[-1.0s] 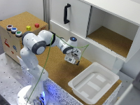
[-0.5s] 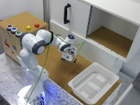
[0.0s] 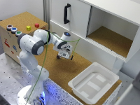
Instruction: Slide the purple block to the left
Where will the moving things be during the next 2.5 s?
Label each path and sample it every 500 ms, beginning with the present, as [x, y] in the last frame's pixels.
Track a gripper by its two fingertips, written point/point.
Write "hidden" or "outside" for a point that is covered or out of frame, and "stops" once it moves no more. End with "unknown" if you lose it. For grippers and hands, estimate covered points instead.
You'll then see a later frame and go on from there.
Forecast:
gripper: [62, 55]/[62, 55] [62, 53]/[62, 53] [61, 51]/[59, 50] [64, 52]/[57, 49] [64, 52]/[57, 49] [61, 51]/[54, 48]

